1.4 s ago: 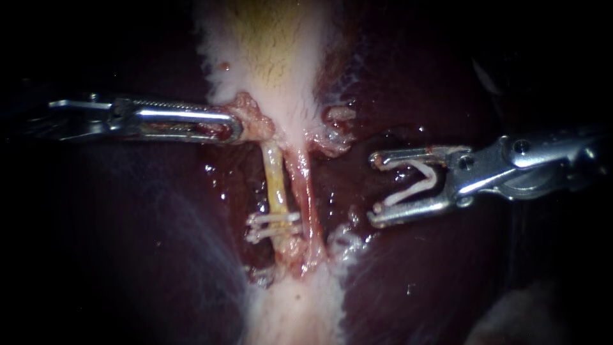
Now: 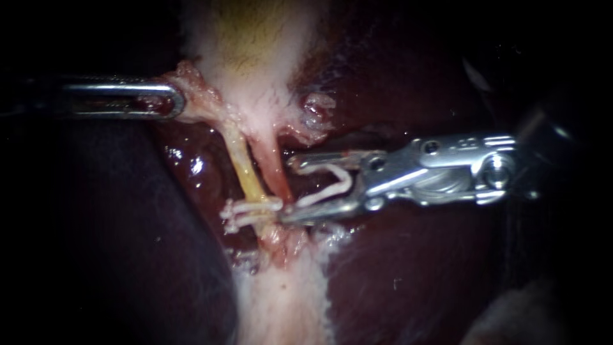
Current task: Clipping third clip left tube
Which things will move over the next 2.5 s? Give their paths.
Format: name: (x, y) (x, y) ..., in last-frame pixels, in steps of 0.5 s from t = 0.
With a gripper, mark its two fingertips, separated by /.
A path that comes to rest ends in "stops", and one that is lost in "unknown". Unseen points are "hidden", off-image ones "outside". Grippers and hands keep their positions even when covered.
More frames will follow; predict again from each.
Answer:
white surgical clip: (327, 184) (282, 179) (260, 169) (249, 165) (244, 157) (239, 153)
right gripper: (290, 163)/(282, 218) (250, 160)/(239, 211) (231, 151)/(222, 199) (218, 147)/(210, 196) (215, 141)/(202, 190) (208, 150)/(200, 171)

